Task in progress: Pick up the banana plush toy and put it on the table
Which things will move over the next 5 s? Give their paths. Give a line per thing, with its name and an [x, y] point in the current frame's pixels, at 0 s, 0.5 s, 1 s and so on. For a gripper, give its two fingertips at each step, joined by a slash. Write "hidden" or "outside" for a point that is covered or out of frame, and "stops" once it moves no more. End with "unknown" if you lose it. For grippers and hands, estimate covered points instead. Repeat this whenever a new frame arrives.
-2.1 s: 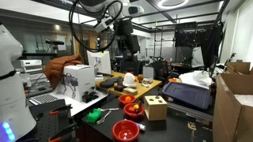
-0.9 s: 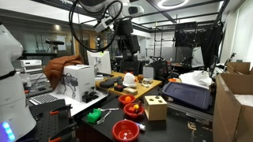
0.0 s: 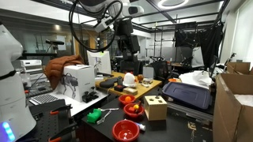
gripper: [136, 62]/[127, 60] [136, 62]/[127, 60] [136, 62]/[127, 60] [136, 62]/[127, 60] [137, 61]/[128, 59] [146, 61]/[135, 60] [146, 68]/[137, 66] [142, 76]/[134, 74] [140, 85]/[133, 82] [143, 91]/[137, 88] [139, 95]/[134, 92]

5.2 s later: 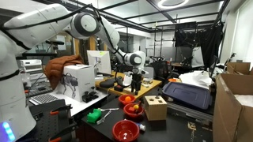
gripper: [137, 95]/[133, 92] [136, 99]/[134, 96] [136, 101]/[136, 97] [136, 104]/[137, 101] [135, 106]/[136, 102] [135, 107]/[135, 103] [135, 108]/[135, 104] [134, 109]/[135, 105] [135, 108]/[135, 106] [135, 106]/[135, 105] [135, 103]/[135, 103]

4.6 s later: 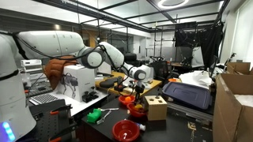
gripper: [135, 105]/[135, 105] [136, 103]/[136, 103] [140, 101]/[140, 101] [140, 103]/[140, 101] [141, 104]/[140, 100] [139, 106]/[138, 102] [138, 107]/[136, 103] [136, 107]/[135, 103] [137, 109]/[136, 104] [137, 111]/[136, 106] [137, 111]/[137, 108]

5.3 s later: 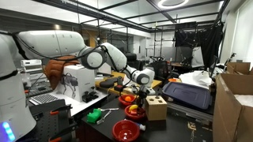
yellow banana plush toy: [134, 107] [136, 106] [135, 102] [132, 99] [127, 99] [124, 105] [115, 113] [105, 116] [107, 116] [109, 116] [110, 117]
gripper: [138, 110]/[138, 109] [140, 109]/[140, 108] [140, 104]/[140, 103] [137, 101]/[137, 100] [133, 100]/[132, 100] [131, 106]/[129, 105] [122, 117]/[120, 116] [109, 114]/[108, 113] [112, 107]/[111, 106] [115, 112]/[114, 112] [118, 117]/[114, 115]

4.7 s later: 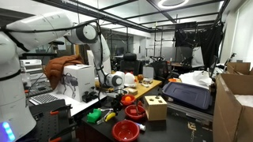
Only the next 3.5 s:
gripper: [117, 115]/[115, 114] [119, 116]/[113, 114] [123, 110]/[116, 107] [124, 96]/[117, 94] [131, 83]/[125, 82] [143, 71]/[136, 70] [146, 63]/[138, 63] [145, 59]/[136, 59]

